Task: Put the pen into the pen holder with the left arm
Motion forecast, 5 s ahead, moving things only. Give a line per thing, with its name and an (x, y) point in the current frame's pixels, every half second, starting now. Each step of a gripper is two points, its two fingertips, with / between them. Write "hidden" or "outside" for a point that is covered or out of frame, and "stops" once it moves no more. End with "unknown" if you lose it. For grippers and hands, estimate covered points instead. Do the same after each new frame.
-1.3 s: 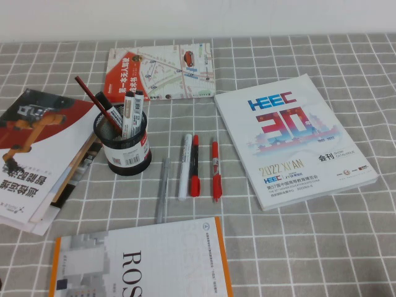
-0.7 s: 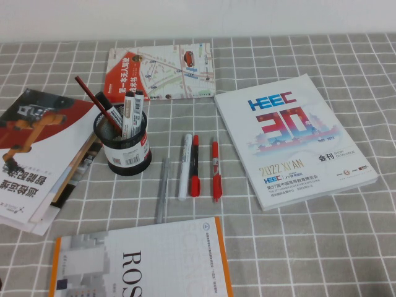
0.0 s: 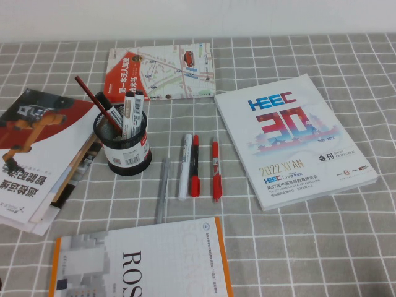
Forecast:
robot's left gripper: outside outside outside (13, 236)/(13, 236) (67, 205)/(67, 205) (152, 182)/(152, 182) (170, 194)/(170, 194) (159, 196)/(173, 200) (154, 200)/(168, 203) (156, 204)/(169, 207) (162, 203)/(165, 204)

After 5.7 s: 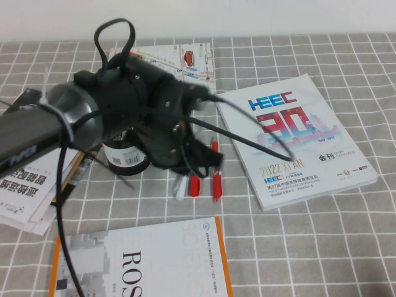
translucent gray pen: (187, 161) (207, 116) (166, 86) (114, 73) (96, 81) (97, 98) (98, 99) (100, 107) (104, 119) (107, 128) (107, 128)
robot's left gripper: (184, 169)/(187, 170) (194, 142)/(197, 143) (161, 114)/(164, 115) (111, 85)/(114, 85) (102, 100)/(105, 100) (101, 110)/(103, 110) (102, 110)/(104, 110) (104, 119)/(107, 119) (100, 121)/(112, 121) (89, 107)/(105, 108) (40, 100)/(40, 100)

